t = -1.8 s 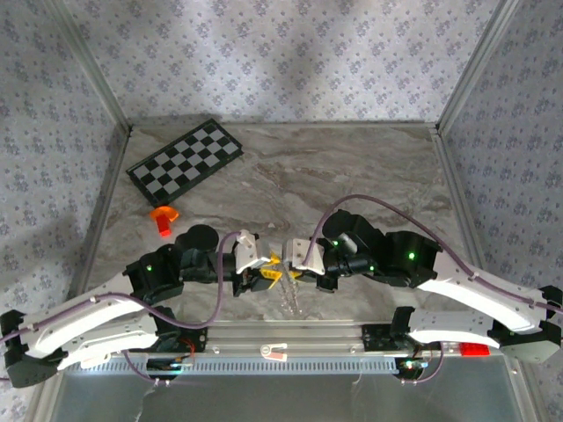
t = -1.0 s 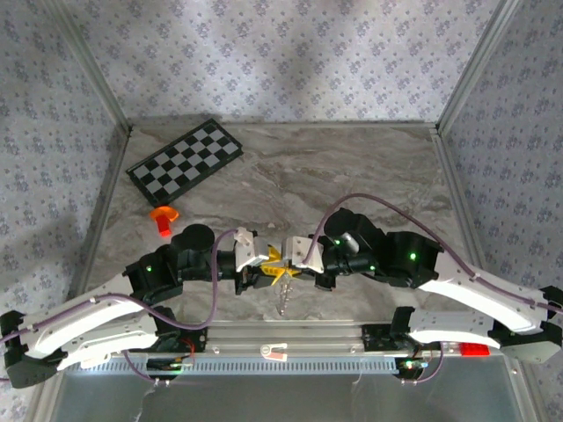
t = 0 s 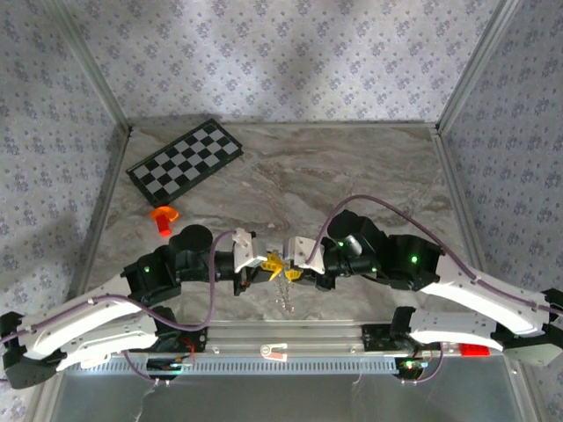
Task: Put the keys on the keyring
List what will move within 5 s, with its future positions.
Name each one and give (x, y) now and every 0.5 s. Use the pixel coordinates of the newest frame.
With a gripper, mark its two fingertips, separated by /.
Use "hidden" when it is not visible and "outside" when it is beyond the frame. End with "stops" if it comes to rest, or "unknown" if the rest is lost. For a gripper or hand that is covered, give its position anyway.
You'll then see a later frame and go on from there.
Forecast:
robot's left gripper: (282, 265)/(282, 265) (281, 266)/(281, 266) (281, 267)/(281, 267) (281, 267)/(281, 267) (281, 267)/(281, 267) (280, 268)/(280, 268) (280, 268)/(280, 268) (280, 266)/(280, 266) (273, 260)/(275, 270) (270, 254)/(274, 265) (266, 254)/(270, 266)
robot's right gripper: (287, 273)/(287, 264) (290, 272)/(291, 266) (291, 268)/(291, 268) (289, 269)/(289, 269) (293, 277)/(294, 262) (287, 273)/(288, 260) (285, 270)/(285, 265) (285, 268)/(285, 268) (294, 268)/(295, 268) stops

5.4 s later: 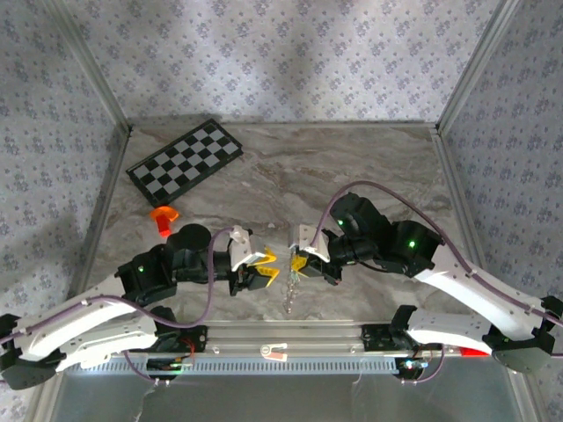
robot's left gripper: (275, 258)/(278, 270) (283, 260)/(286, 269) (287, 263)/(288, 267) (288, 265)/(288, 268) (288, 268)/(288, 268) (281, 266)/(281, 266) (280, 269)/(280, 269) (279, 267)/(279, 267) (278, 267)/(278, 267) (269, 256)/(271, 265) (277, 259)/(279, 270)
robot's right gripper: (293, 267)/(293, 267) (293, 268)/(293, 268) (293, 267)/(293, 267) (293, 269)/(293, 269) (293, 270)/(293, 270) (295, 274)/(295, 261) (286, 270)/(286, 255) (284, 270)/(284, 264) (283, 270)/(283, 270) (290, 264)/(290, 263) (291, 267)/(291, 267)

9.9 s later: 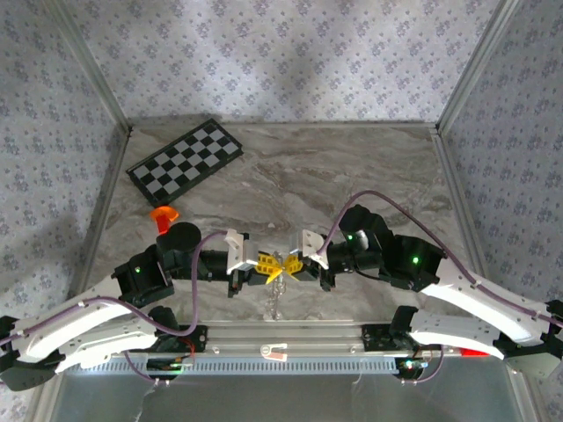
key with green tag: (281, 280) (286, 278) (284, 278) (283, 278) (281, 278) (284, 273) (285, 266) (287, 266) (289, 266) (292, 265) (294, 262)
robot's right gripper: (284, 269)/(284, 268) (289, 277)/(289, 262) (291, 285)/(293, 262) (285, 286)/(286, 259) (282, 279)/(283, 264) (282, 274)/(282, 267) (285, 268)/(285, 268) (291, 268)/(291, 268) (291, 268)/(291, 267) (294, 266)/(294, 265) (296, 264)/(296, 263)

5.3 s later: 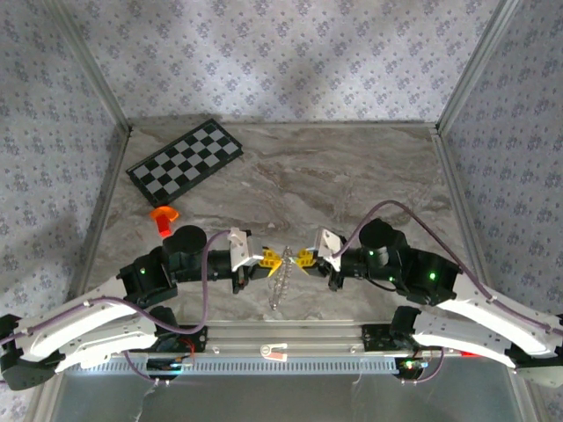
metal disc with keyrings: (281, 278) (283, 273) (287, 268) (298, 257) (303, 244) (301, 228) (297, 218) (294, 210) (289, 206) (280, 207) (280, 214)
key with green tag: (296, 260) (296, 255) (299, 250) hidden hidden hidden hidden hidden hidden hidden hidden
robot's left gripper: (280, 260)/(280, 260) (277, 258)/(277, 259) (269, 256)/(271, 264) (259, 245)/(270, 267) (251, 237)/(269, 270) (248, 238)/(268, 269) (242, 238)/(264, 267) (239, 239)/(262, 265) (237, 237)/(260, 264) (231, 234)/(255, 261) (226, 232)/(252, 258)
robot's right gripper: (296, 259)/(296, 259) (294, 257)/(294, 256) (297, 250)/(297, 250) (305, 241)/(306, 240) (313, 224)/(313, 224) (309, 213)/(310, 213) (308, 211)/(308, 211) (302, 203)/(302, 203) (291, 190)/(292, 190) (286, 195)/(286, 195) (292, 216)/(292, 215)

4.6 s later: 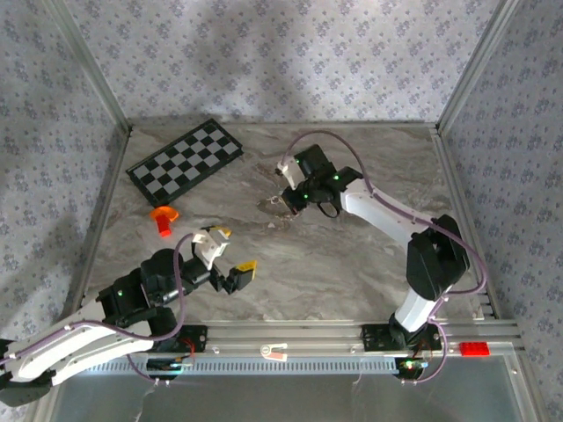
metal disc with keyrings: (278, 207) (280, 216) (282, 224) (285, 233) (289, 238) stops
robot's left gripper: (230, 234)/(255, 260) (227, 232)/(252, 258) (231, 233)/(256, 259) (231, 233)/(256, 259) (233, 233)/(258, 258) (234, 233)/(260, 258) (237, 230)/(263, 255) (232, 228)/(260, 250) (199, 219)/(234, 228) (164, 220)/(200, 220) (146, 225)/(180, 219)
robot's right gripper: (286, 199)/(286, 199) (295, 220)/(295, 220) (297, 237)/(297, 237) (303, 249)/(303, 249) (307, 257)/(307, 257) (309, 264)/(311, 263) (309, 265)/(316, 262) (313, 252)/(331, 243) (342, 229)/(372, 226) (373, 220)/(404, 225) (378, 227)/(411, 229)

